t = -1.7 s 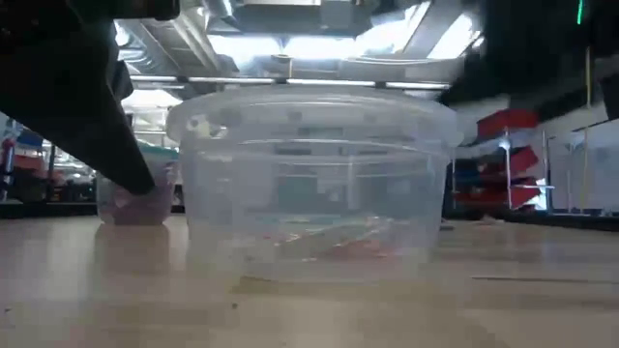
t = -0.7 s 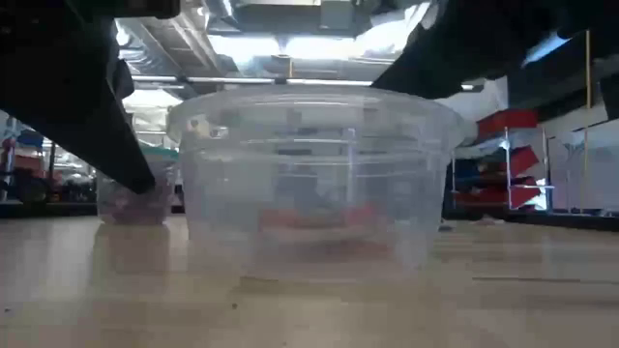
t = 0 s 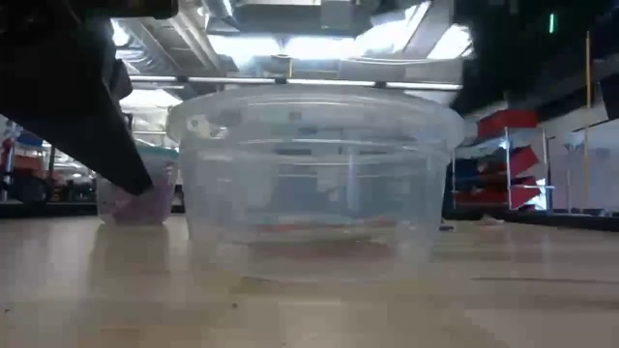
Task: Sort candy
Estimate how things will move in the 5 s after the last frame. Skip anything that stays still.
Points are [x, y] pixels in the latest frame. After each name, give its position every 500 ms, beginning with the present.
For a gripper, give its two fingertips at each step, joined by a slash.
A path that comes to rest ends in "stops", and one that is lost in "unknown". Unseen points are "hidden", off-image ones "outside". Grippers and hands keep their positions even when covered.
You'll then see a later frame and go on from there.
green wrapped candy stick: [426, 227] [426, 227] [427, 219] [398, 129] [335, 38] [322, 133] [334, 217] stops
robot's left gripper: [143, 189]/[143, 189] [150, 189]/[150, 189] [151, 189]/[151, 189] [149, 189]/[149, 189] [147, 189]/[147, 189] [148, 189]/[148, 189] [148, 189]/[148, 189] [160, 188]/[160, 188] [161, 186]/[161, 186] [161, 185]/[161, 185] [148, 181]/[148, 181]
robot's right gripper: [434, 126]/[440, 124] [445, 217]/[454, 214] [450, 235]/[453, 234] [421, 142]/[421, 142] [384, 1]/[383, 1] [391, 78]/[381, 91] [475, 110]/[483, 105] [470, 191]/[494, 183] [471, 219]/[498, 214] [490, 233]/[495, 232] [488, 202]/[488, 202]

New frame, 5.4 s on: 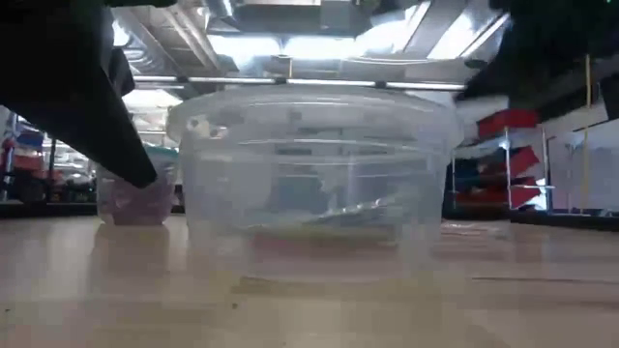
red candy stick in clear wrapper: [462, 228] [462, 228] [458, 216] [426, 210] [377, 214] [329, 217] stops
light green candy stick in clear wrapper: hidden hidden hidden hidden hidden hidden hidden [416, 217] [422, 152] [428, 87] [415, 71]
robot's left gripper: [149, 181]/[149, 181] [161, 181]/[161, 181] [163, 181]/[163, 181] [162, 115]/[162, 115] [175, 58]/[175, 58] [175, 60]/[175, 60] [176, 61]/[176, 61] [176, 61]/[176, 61] [166, 56]/[166, 56] [169, 56]/[169, 56] [181, 62]/[181, 62]
robot's right gripper: [456, 103]/[456, 103] [462, 183]/[463, 181] [478, 239]/[478, 236] [417, 67]/[417, 68] [361, 48]/[358, 68] [408, 140]/[419, 132] [411, 225]/[431, 222] [411, 235]/[420, 234] [430, 210]/[430, 210] [445, 91]/[445, 91] outside

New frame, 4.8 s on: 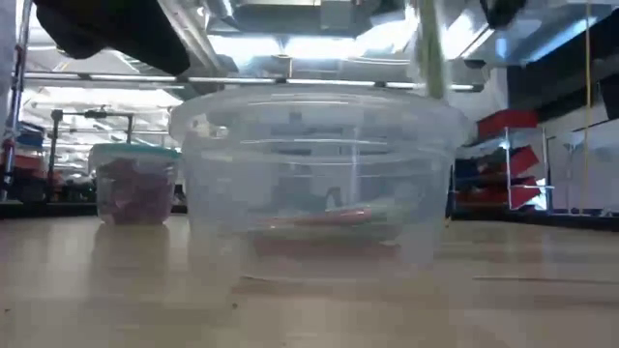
large clear plastic container: [319, 182] [319, 182] [319, 182] [319, 182] [319, 182] [319, 182] [319, 181] [318, 180] [316, 174] [315, 172] [367, 183]
clear lid with teal rim: hidden hidden hidden hidden hidden hidden [323, 157] [320, 79] [312, 54] [310, 52] [348, 84]
red wrapped candy stick: [324, 242] [324, 242] [324, 242] [324, 242] [324, 242] [324, 242] [324, 241] [324, 239] [322, 235] [321, 234] [366, 231]
green wrapped candy stick: [331, 228] [331, 229] [331, 230] [331, 231] [331, 231] [331, 231] [331, 231] [331, 230] [329, 230] [329, 230] [372, 226]
red candy stick in clear wrapper: [329, 217] [331, 217] [333, 216] [336, 216] [336, 216] [336, 216] [336, 216] [338, 216] [342, 217] [345, 218] [391, 215]
light green candy stick in clear wrapper: [431, 48] [390, 105] [349, 162] [308, 218] [308, 218] [308, 218] [307, 219] [306, 221] [300, 225] [297, 227] [350, 222]
robot's left gripper: [182, 62]/[182, 62] [178, 61]/[178, 61] [175, 62]/[175, 62] [135, 99]/[135, 99] [129, 110]/[129, 110] [125, 102]/[125, 102] [125, 85]/[125, 85] [184, 8]/[184, 8] outside outside [274, 191]/[274, 191]
robot's right gripper: outside outside [353, 77]/[354, 85] [339, 189]/[332, 177] [306, 232]/[303, 210] [305, 223]/[305, 219] [340, 124]/[340, 124] outside outside outside outside

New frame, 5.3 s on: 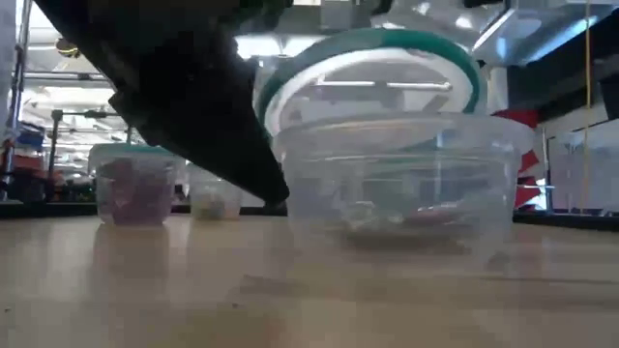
large clear plastic container: [402, 189] [411, 184] [417, 183] [423, 181] [433, 179] [451, 178] [459, 179] [430, 178] [402, 178] [398, 179] [368, 183]
clear lid with teal rim: [370, 101] [408, 113] [403, 105] [404, 97] [427, 93] [443, 95] [450, 96] [421, 96] [394, 93] [391, 95] [362, 104]
red wrapped candy stick: [404, 229] [413, 228] [416, 231] [420, 233] [429, 234] [443, 236] [449, 237] [421, 236] [392, 234] [385, 234] [355, 233]
green wrapped candy stick: [408, 223] [418, 223] [422, 225] [427, 226] [435, 227] [450, 228] [456, 230] [428, 228] [398, 226] [392, 227] [361, 227]
red candy stick in clear wrapper: [428, 215] [440, 214] [442, 214] [444, 214] [451, 214] [463, 215] [471, 216] [446, 212] [420, 211] [412, 215] [377, 215]
light green candy stick in clear wrapper: [379, 217] [385, 217] [389, 218] [393, 219] [405, 222] [424, 225] [436, 228] [411, 226] [386, 223] [380, 225] [350, 224]
robot's left gripper: [281, 199]/[281, 199] [235, 77]/[235, 77] [372, 47]/[372, 47] [384, 20]/[384, 20] [410, 65]/[410, 65] [412, 140]/[412, 140] [406, 161]/[406, 161] [416, 143]/[416, 143] [406, 163]/[406, 163] [412, 109]/[412, 109] [398, 143]/[398, 143]
robot's right gripper: outside [549, 30]/[549, 30] [604, 54]/[604, 54] outside outside outside outside outside/[580, 190] [525, 141]/[506, 136] [599, 201]/[560, 195] [437, 193]/[433, 187]

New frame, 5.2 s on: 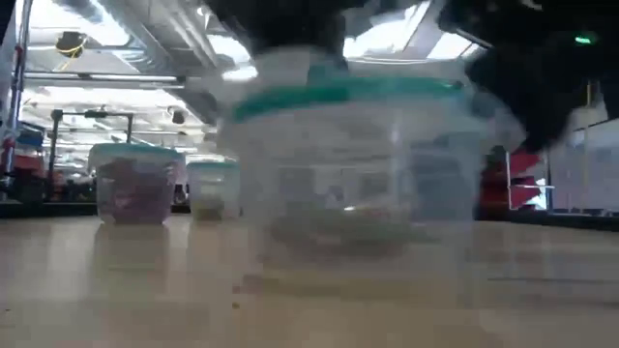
large clear plastic container: [356, 185] [341, 186] [325, 187] [323, 188] [303, 187] [261, 186] [271, 187] [280, 189] [295, 189] [306, 189] [311, 189]
clear lid with teal rim: [350, 107] [334, 112] [318, 116] [312, 120] [295, 121] [261, 121] [272, 124] [280, 128] [295, 131] [308, 130] [314, 130]
red wrapped candy stick: [343, 233] [327, 233] [310, 233] [300, 232] [281, 231] [250, 230] [258, 231] [267, 231] [289, 233] [305, 234] [311, 233]
green wrapped candy stick: [348, 227] [331, 227] [315, 227] [310, 227] [293, 226] [255, 225] [265, 226] [275, 226] [293, 227] [306, 228] [313, 227]
red candy stick in clear wrapper: [364, 215] [342, 216] [320, 218] [307, 220] [287, 219] [251, 217] [261, 219] [268, 221] [286, 223] [301, 224] [308, 223]
light green candy stick in clear wrapper: [339, 224] [327, 224] [315, 224] [316, 223] [304, 222] [269, 220] [279, 222] [290, 223] [305, 224] [314, 224] [319, 223]
robot's left gripper: [377, 141]/[377, 141] [358, 50]/[358, 50] [334, 151]/[334, 151] [344, 144]/[344, 144] [293, 112]/[293, 112] [333, 136]/[333, 136] [298, 126]/[298, 126] [303, 188]/[303, 188] [291, 207]/[291, 207] [311, 197]/[311, 197] [314, 193]/[314, 193]
robot's right gripper: [408, 159]/[412, 155] [536, 133]/[518, 140] [413, 220]/[415, 218] [480, 142]/[474, 148] [408, 231]/[413, 231] [369, 200]/[374, 201] [465, 43]/[452, 65] [362, 117]/[360, 124] [362, 163]/[362, 163] [410, 95]/[410, 95] [399, 183]/[399, 183]

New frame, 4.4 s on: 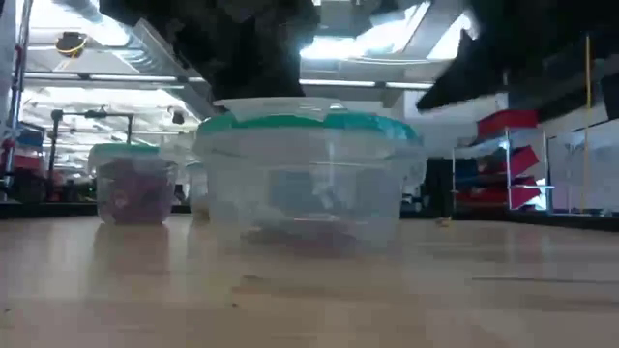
large clear plastic container: [305, 189] [310, 189] [333, 187] [334, 187] [335, 189] [336, 190] [331, 191] [322, 191] [312, 192] [315, 193] [325, 193]
clear lid with teal rim: [307, 130] [313, 130] [338, 124] [336, 125] [335, 130] [336, 133] [331, 134] [322, 137] [313, 140] [316, 142] [327, 143]
red wrapped candy stick: [304, 234] [310, 233] [332, 235] [332, 235] [332, 234] [333, 234] [329, 233] [323, 232] [318, 230] [319, 229] [326, 228]
green wrapped candy stick: [305, 228] [312, 227] [337, 227] [338, 227] [337, 227] [335, 227] [331, 226] [323, 225] [315, 225] [316, 225] [324, 226]
red candy stick in clear wrapper: [300, 224] [306, 223] [328, 223] [330, 223] [333, 222] [336, 221] [334, 222] [329, 222] [325, 222] [328, 222] [335, 222]
light green candy stick in clear wrapper: [313, 224] [318, 223] [342, 223] [342, 223] [334, 223] [327, 222] [320, 221] [311, 220] [302, 219] [303, 220] [312, 223]
robot's left gripper: [309, 198]/[309, 198] [314, 194]/[314, 194] [321, 186]/[321, 186] [320, 187]/[320, 187] [317, 201]/[317, 201] [355, 96]/[355, 96] [325, 137]/[325, 137] [327, 140]/[327, 140] [311, 179]/[311, 179] [325, 190]/[325, 190] [352, 167]/[352, 167]
robot's right gripper: [417, 109]/[417, 109] [396, 188]/[396, 188] [448, 121]/[448, 121] [474, 157]/[474, 157] [434, 181]/[434, 181] [463, 88]/[463, 88] [448, 166]/[448, 166] [439, 115]/[439, 115] [396, 170]/[396, 170] [401, 143]/[401, 143] outside

